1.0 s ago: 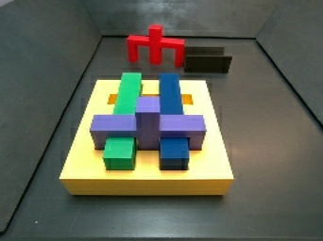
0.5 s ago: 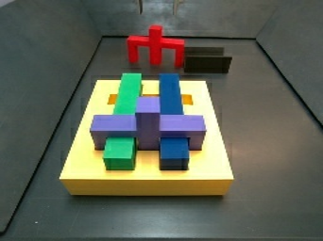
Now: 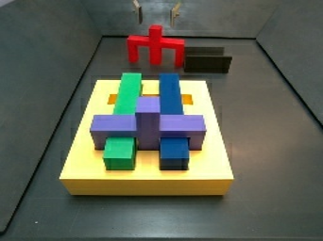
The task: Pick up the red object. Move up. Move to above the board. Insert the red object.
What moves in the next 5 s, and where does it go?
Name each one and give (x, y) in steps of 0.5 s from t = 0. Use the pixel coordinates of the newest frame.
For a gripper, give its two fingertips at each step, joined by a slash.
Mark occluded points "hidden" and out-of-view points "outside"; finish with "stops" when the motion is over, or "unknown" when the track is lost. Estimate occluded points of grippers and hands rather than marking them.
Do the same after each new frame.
red three-pronged block: (155, 46) (155, 46) (156, 46) (153, 47) (152, 42) (153, 26) hidden (189, 1) (170, 2) (151, 6) (148, 22)
robot gripper: (140, 24)/(172, 27) (142, 33)/(173, 35) (150, 35)/(162, 36) (147, 35)/(160, 36) (145, 30)/(159, 31) (146, 12)/(160, 13) outside outside outside outside outside

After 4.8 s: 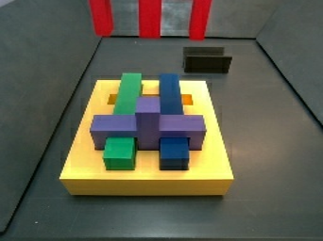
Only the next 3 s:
red three-pronged block: (150, 10) (146, 39) (143, 54) (146, 58) (148, 62) (147, 72) (146, 76)
robot gripper: outside (133, 18)/(158, 19) (129, 37)/(154, 37) (132, 42)/(157, 42) (136, 47)/(159, 47) (136, 57)/(158, 57) (135, 61)/(157, 61)

